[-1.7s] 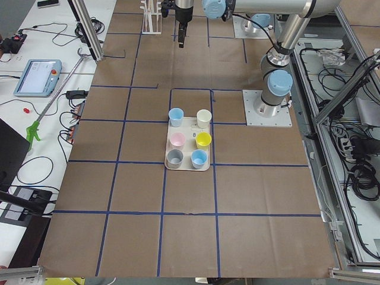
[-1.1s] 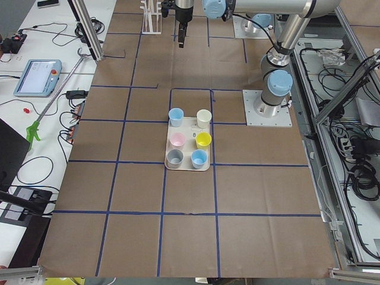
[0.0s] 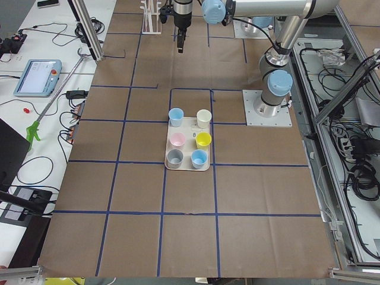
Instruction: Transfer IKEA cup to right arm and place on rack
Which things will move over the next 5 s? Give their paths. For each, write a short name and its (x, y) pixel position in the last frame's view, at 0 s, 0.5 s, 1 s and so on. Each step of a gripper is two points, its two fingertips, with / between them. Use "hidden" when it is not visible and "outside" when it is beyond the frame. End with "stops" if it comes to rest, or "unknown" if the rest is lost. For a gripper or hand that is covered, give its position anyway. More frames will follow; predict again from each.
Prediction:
light blue cup: (176, 117) (176, 117) (176, 117) (176, 117) (176, 117) (176, 117) (176, 117) (176, 115) (175, 102) (175, 90) (172, 77)
robot's left gripper: (181, 52)/(183, 40) (181, 77)/(182, 63) (184, 93)/(185, 79) (180, 100)/(181, 86) (177, 112)/(178, 98) (177, 117)/(179, 104) (178, 118)/(179, 105) (179, 115)/(180, 110) (179, 109)/(179, 109) (177, 90)/(177, 90) (174, 70)/(174, 70)

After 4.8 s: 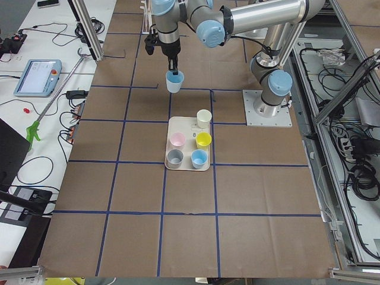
light blue cup: (175, 81) (165, 68) (155, 54) (148, 42) (156, 37) (159, 36) (162, 37) (162, 36) stops
robot's left gripper: (176, 75)/(176, 74) (163, 64)/(163, 63) (149, 53)/(149, 52) (154, 39)/(154, 39) (165, 33)/(166, 32) (167, 32)/(167, 32) (168, 33)/(168, 33) stops
robot's right gripper: outside outside outside outside outside/(176, 9) (171, 4)/(177, 17) (166, 12)/(173, 24) (159, 19)/(166, 31) (158, 22)/(165, 34) (160, 28)/(167, 38) (160, 29)/(167, 40)

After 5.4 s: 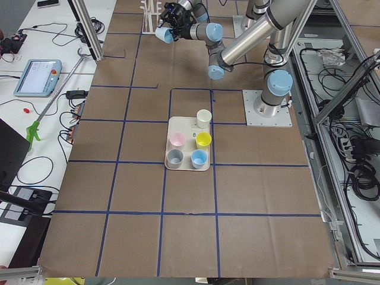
light blue cup: (164, 35) (164, 35) (164, 35) (164, 35) (164, 35) (164, 34) (161, 28) (156, 18) (151, 7) (147, 2) (145, 1)
robot's left gripper: (170, 31)/(170, 31) (170, 31)/(170, 31) (170, 31)/(171, 31) (170, 31)/(171, 31) (170, 30)/(170, 30) (166, 32)/(172, 25) (167, 38)/(174, 26) (175, 42)/(180, 30) (184, 41)/(187, 28) (184, 36)/(185, 24) (183, 37)/(184, 25)
robot's right gripper: (159, 28)/(167, 39) (159, 29)/(166, 40) (159, 30)/(166, 41) (159, 31)/(166, 40) (159, 31)/(165, 40) (160, 31)/(165, 39) (158, 29)/(164, 37) (152, 15)/(156, 23) (146, 1)/(147, 5) outside outside

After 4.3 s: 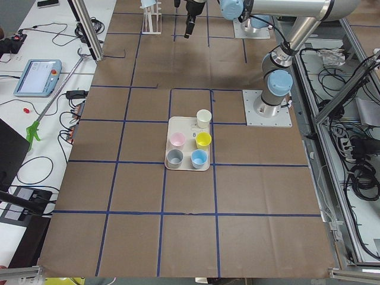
light blue cup: (148, 2) (146, 1) (144, 1) (141, 1) (141, 2) (141, 3) (142, 7) (142, 13) stops
robot's left gripper: (186, 38)/(187, 25) (183, 35)/(184, 23) (180, 41)/(181, 29) (176, 58)/(177, 45) (185, 84)/(186, 71) (197, 94)/(198, 80) (203, 100)/(203, 86) (206, 112)/(206, 99) (209, 117)/(208, 104) (208, 118)/(208, 106) (207, 116)/(207, 114)
robot's right gripper: outside outside outside outside outside (138, 2)/outside (139, 4)/outside (139, 5)/outside (139, 0)/outside outside outside

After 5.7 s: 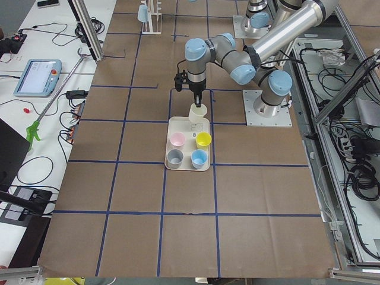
cream cup: (197, 113) (178, 94) (159, 76) (142, 60) (139, 46) (145, 37) (148, 33) (152, 29) stops
robot's left gripper: (197, 103)/(197, 103) (178, 82)/(178, 82) (157, 72)/(158, 71) (142, 55)/(142, 55) (142, 42)/(143, 42) (153, 34)/(154, 34) (156, 30)/(157, 29) (158, 27)/(159, 26) stops
robot's right gripper: outside outside/(149, 2) outside/(151, 5) outside/(152, 6) outside/(156, 13) outside/(158, 14) (151, 1)/(158, 16) (151, 5)/(158, 19) (146, 10)/(153, 24) (146, 13)/(154, 26) (147, 15)/(155, 28)

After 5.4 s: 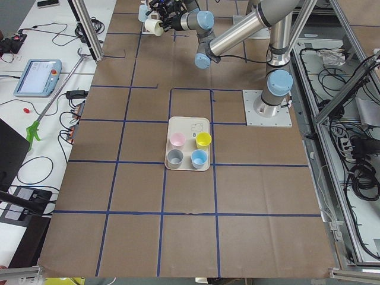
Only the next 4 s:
cream cup: (154, 27) (154, 27) (154, 27) (154, 27) (154, 27) (154, 27) (154, 27) (153, 25) (150, 17)
robot's left gripper: (160, 25)/(160, 25) (160, 25)/(160, 25) (160, 25)/(160, 25) (160, 25)/(160, 25) (160, 25)/(160, 25) (160, 25)/(160, 25) (157, 26)/(162, 22) (156, 30)/(164, 22) (159, 43)/(166, 32)
robot's right gripper: (147, 17)/(156, 30) (148, 20)/(157, 32) (146, 19)/(155, 31) (147, 20)/(155, 32) (147, 21)/(155, 33) (147, 23)/(153, 32) (148, 23)/(154, 32) (147, 22)/(153, 31) (143, 15)/(149, 25)

